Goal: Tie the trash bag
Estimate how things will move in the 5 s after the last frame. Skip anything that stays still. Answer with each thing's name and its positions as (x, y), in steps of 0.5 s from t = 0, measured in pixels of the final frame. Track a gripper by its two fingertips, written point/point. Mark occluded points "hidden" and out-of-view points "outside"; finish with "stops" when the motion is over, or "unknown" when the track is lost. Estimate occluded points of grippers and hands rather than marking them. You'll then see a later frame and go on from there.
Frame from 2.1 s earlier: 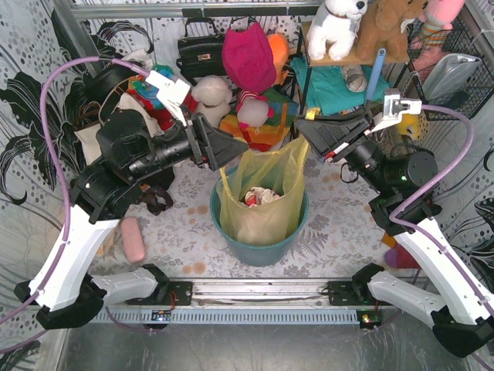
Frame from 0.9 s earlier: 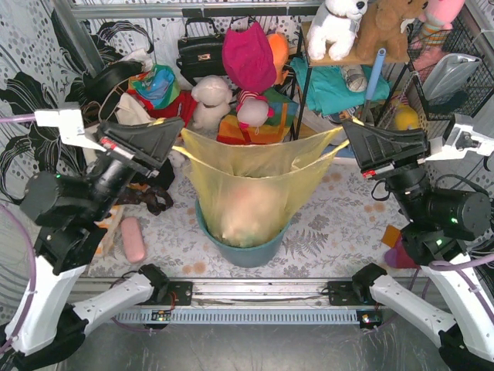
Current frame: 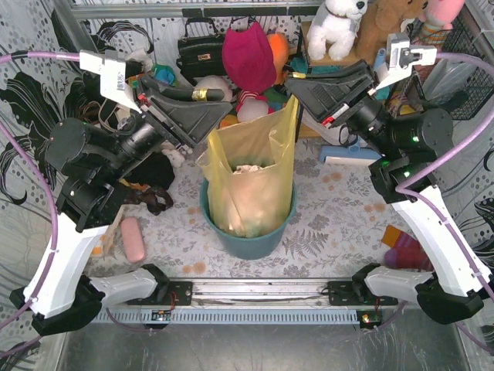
yellow plastic trash bag: (250, 175) (254, 172) (255, 170) (257, 167) stops
teal trash bin: (248, 211) (253, 204) (256, 198) (259, 194) stops
robot's left gripper: (220, 91)/(228, 101) (232, 105)/(241, 111) (217, 102)/(226, 109) (234, 77)/(246, 83) (224, 99)/(239, 106) (205, 112)/(227, 119) (204, 125)/(218, 141) (263, 125)/(269, 136) (273, 120)/(276, 134) (288, 122)/(295, 135) (287, 120)/(297, 131)
robot's right gripper: (289, 79)/(290, 77) (274, 109)/(275, 107) (277, 98)/(278, 96) (274, 84)/(276, 83) (274, 104)/(279, 102) (288, 112)/(303, 106) (305, 114)/(319, 110) (303, 104)/(310, 102) (302, 99)/(305, 98) stops

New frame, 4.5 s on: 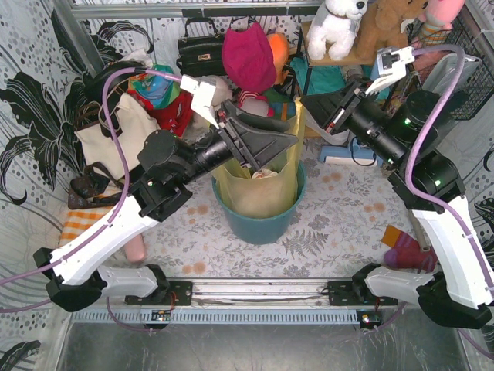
robot's left gripper: (288, 123)/(295, 135) (287, 120)/(297, 131) (286, 119)/(296, 130) (286, 118)/(299, 131) (283, 121)/(300, 145) (286, 113)/(303, 138) (293, 104)/(303, 122) (306, 123)/(307, 125) (305, 121)/(305, 121) stops
robot's right gripper: (304, 96)/(306, 96) (302, 97)/(306, 96) (295, 101)/(299, 101) (296, 98)/(296, 98) (300, 98)/(300, 98) (296, 108)/(296, 108) (298, 114)/(298, 114) (298, 114)/(298, 114) (303, 114)/(307, 111) (296, 113)/(304, 108) (297, 110)/(297, 110)

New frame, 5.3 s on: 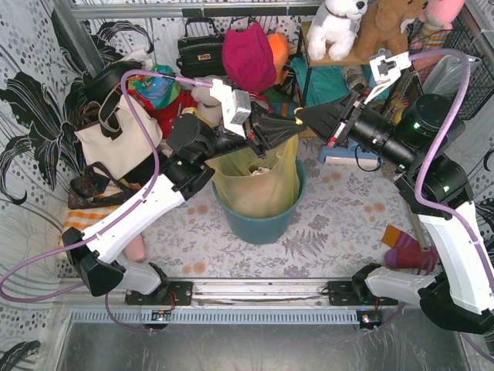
yellow plastic trash bag: (252, 168) (253, 167) (253, 167) (254, 167) (254, 167) (254, 166) (253, 168) (251, 172) (249, 176) stops
robot's left gripper: (305, 121)/(305, 121) (305, 120)/(306, 123) (304, 108)/(308, 121) (303, 105)/(309, 122) (301, 103)/(310, 125) (302, 103)/(307, 117) (307, 110)/(307, 110) (301, 131)/(301, 131) (293, 158)/(293, 158) (283, 170)/(283, 170) (281, 170)/(281, 170)
robot's right gripper: (298, 111)/(298, 111) (299, 110)/(299, 110) (299, 110)/(299, 110) (298, 111)/(298, 111) (300, 110)/(300, 110) (302, 108)/(302, 108) (302, 107)/(302, 107) (299, 108)/(303, 105) (263, 109)/(270, 101) (224, 110)/(231, 93) (195, 120)/(202, 93)

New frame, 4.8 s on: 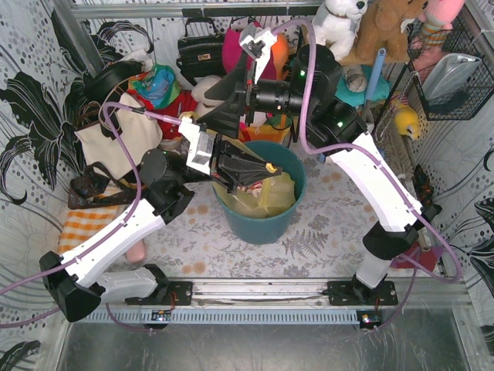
yellow plastic trash bag: (247, 178) (246, 179) (249, 177) (250, 177) (249, 176) (250, 174) (251, 171) (255, 174) (259, 179) (260, 183) (260, 183)
robot's left gripper: (282, 170)/(282, 170) (281, 171)/(281, 171) (285, 180)/(285, 180) (284, 187)/(284, 187) (284, 189)/(284, 189) (284, 189)/(284, 189) (284, 188)/(284, 188) (283, 171)/(283, 171) (276, 140)/(276, 140) (271, 131)/(271, 131) (268, 141)/(268, 141)
robot's right gripper: (197, 120)/(204, 95) (190, 112)/(200, 86) (183, 118)/(193, 94) (184, 131)/(190, 101) (185, 126)/(189, 103) (187, 113)/(188, 111) (196, 101)/(196, 101) (216, 97)/(216, 97) (260, 109)/(260, 109) (278, 131)/(278, 131) (277, 129)/(278, 129)

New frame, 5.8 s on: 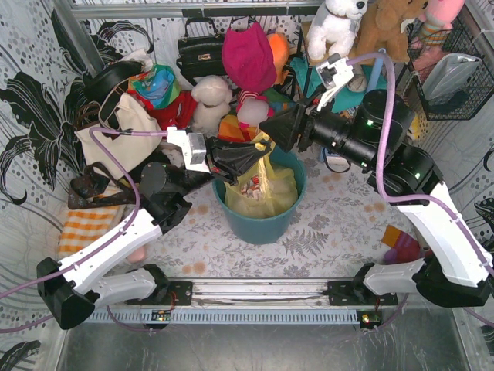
robot's right gripper: (262, 123)/(272, 116) (262, 134)/(269, 127) (261, 127)/(266, 121) (262, 116)/(262, 116) (240, 98)/(240, 98) (246, 98)/(258, 90) (208, 128)/(227, 113) (212, 122)/(228, 110) (217, 123)/(223, 119) (223, 102)/(223, 102) (233, 112)/(233, 112)

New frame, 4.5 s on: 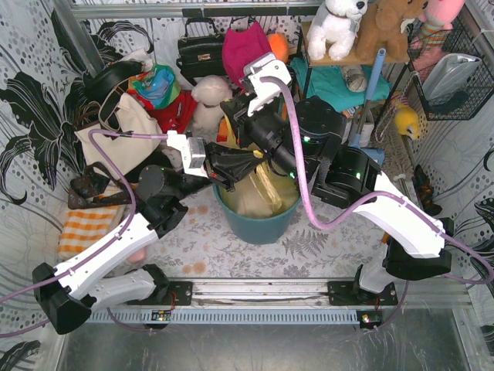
robot's left gripper: (268, 154)/(268, 154) (277, 144)/(277, 144) (277, 145)/(277, 145) (273, 146)/(273, 146) (272, 150)/(272, 150) (273, 150)/(273, 150) (275, 150)/(275, 150) stops
robot's right gripper: (223, 103)/(223, 103) (232, 112)/(232, 112) (285, 111)/(285, 111) (267, 136)/(277, 133) (274, 124)/(286, 120) (276, 135)/(287, 132) (276, 140)/(287, 136) (282, 145)/(294, 141) (284, 146)/(293, 143) (283, 150)/(290, 148) (282, 142)/(282, 142)

